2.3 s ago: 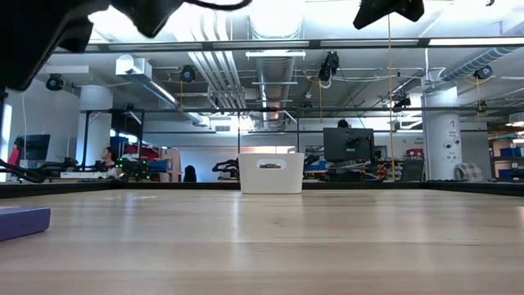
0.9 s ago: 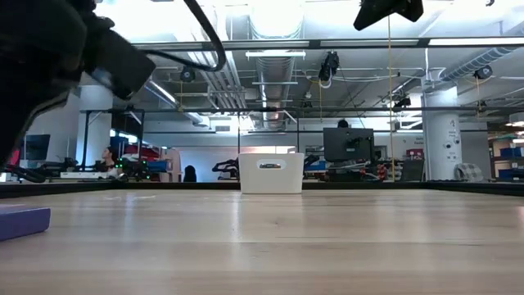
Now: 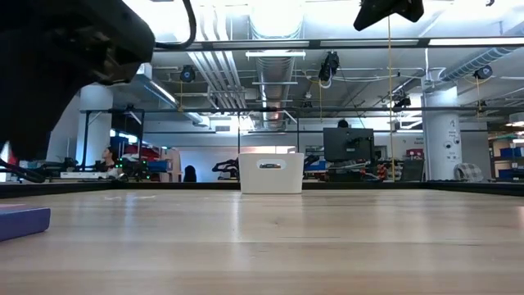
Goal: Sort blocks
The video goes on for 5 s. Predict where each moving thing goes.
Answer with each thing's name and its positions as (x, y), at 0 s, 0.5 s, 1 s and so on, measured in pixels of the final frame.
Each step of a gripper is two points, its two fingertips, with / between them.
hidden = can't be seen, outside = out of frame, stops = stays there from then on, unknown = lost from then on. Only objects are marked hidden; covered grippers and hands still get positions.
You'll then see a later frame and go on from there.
purple block: (7, 225) (7, 225) (7, 225) (11, 226) (11, 226) (11, 226) (14, 227) (47, 233) stops
pink sticky note: (3, 207) (3, 207) (3, 207) (8, 207) (8, 207) (8, 207) (25, 202) (25, 204) (17, 106) hidden hidden
left gripper: (30, 159)/(0, 162) (2, 195)/(0, 197) (0, 193)/(0, 197) (0, 195)/(0, 201) (0, 168)/(0, 172) (8, 206)/(0, 208) (23, 208)/(8, 210) (20, 213)/(10, 215) (10, 108)/(3, 109) outside outside

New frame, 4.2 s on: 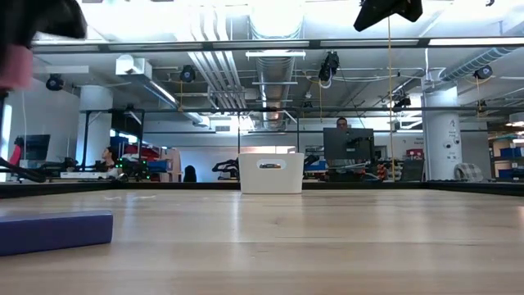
left gripper: (7, 66)/(0, 67) outside outside outside (26, 74)/(21, 70) (90, 71)/(90, 68) (139, 64)/(143, 61) (143, 63)/(147, 60) (145, 65)/(149, 61) (148, 64)/(152, 61) (149, 64)/(154, 61)
right gripper: (358, 31)/(354, 26) (358, 31)/(354, 27) (358, 32)/(354, 27) (358, 32)/(354, 27) (360, 30)/(356, 25) (375, 11)/(372, 10) outside outside outside outside outside

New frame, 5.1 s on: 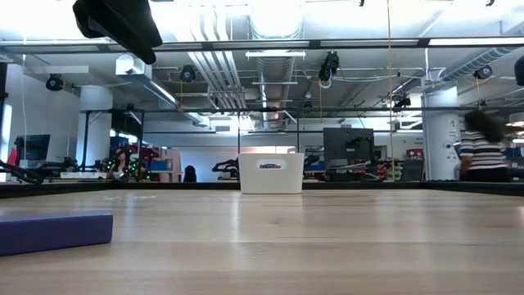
left gripper: (150, 64)/(154, 61) (151, 64)/(155, 61) (152, 64)/(156, 60) (153, 63)/(157, 60) (154, 63)/(159, 59) (157, 63)/(161, 58) (161, 63)/(165, 57) (170, 47)/(177, 30) (173, 41)/(182, 19) (174, 39)/(183, 17) (156, 38)/(165, 7)

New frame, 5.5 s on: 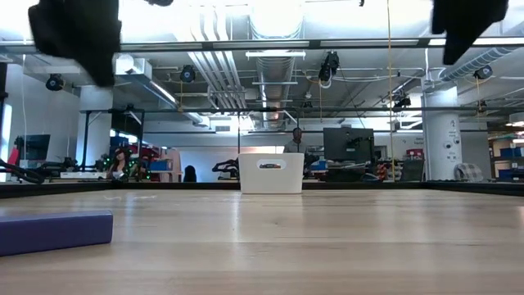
purple block: (47, 233) (47, 233) (47, 233) (48, 230) (52, 219) (131, 97) (210, 14) (236, 9) (249, 4) (264, 7) (273, 33)
left gripper: (106, 85)/(105, 64) (56, 147)/(45, 152) (52, 198)/(30, 209) (58, 228)/(26, 260) (68, 218)/(43, 243) (149, 105)/(138, 103) (223, 25)/(224, 9) (245, 16)/(248, 4) (257, 8)/(257, 1) (268, 7)/(266, 0) (261, 17)/(261, 7)
right gripper: (448, 65)/(436, 33) (421, 46)/(406, 3) (421, 48)/(405, 10) (424, 50)/(407, 12) (421, 48)/(406, 10) (384, 22)/(378, 4) (333, 10)/(335, 0) (306, 16)/(310, 0) (293, 20)/(296, 0) (282, 22)/(284, 1) (277, 36)/(275, 20)

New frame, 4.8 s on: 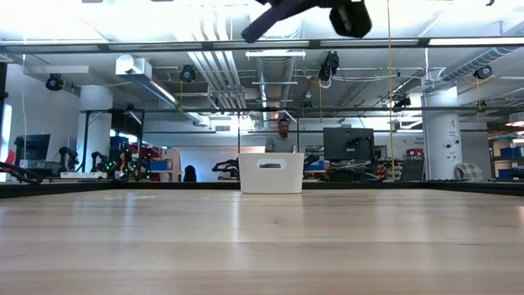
purple block: (274, 16) (271, 60) (268, 104) (266, 144) (267, 170) hidden hidden hidden hidden hidden hidden
left gripper: (273, 11)/(272, 0) (242, 26)/(244, 17) (210, 41)/(216, 34) (183, 54)/(192, 49) (175, 60)/(187, 56) (174, 39)/(180, 26) (143, 20)/(149, 4) (123, 17)/(127, 1) (144, 28)/(139, 13) (158, 51)/(152, 37) (163, 65)/(159, 51)
right gripper: (278, 20)/(277, 2) (276, 59)/(272, 48) (273, 99)/(268, 94) (271, 132)/(264, 131) (271, 135)/(259, 131) (289, 58)/(282, 48) (341, 15)/(340, 9) (394, 0)/(394, 0) (409, 17)/(410, 15) (401, 50)/(403, 45) (401, 69)/(402, 64)

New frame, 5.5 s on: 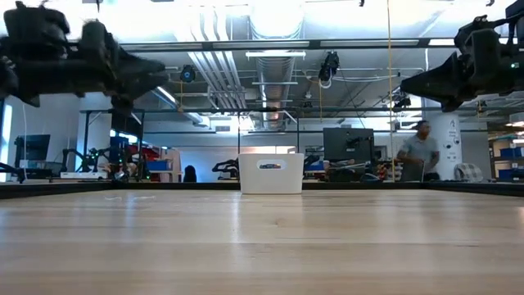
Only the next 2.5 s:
left gripper: (169, 79)/(165, 66) (148, 76)/(141, 62) (141, 84)/(134, 75) (142, 87)/(136, 79) stops

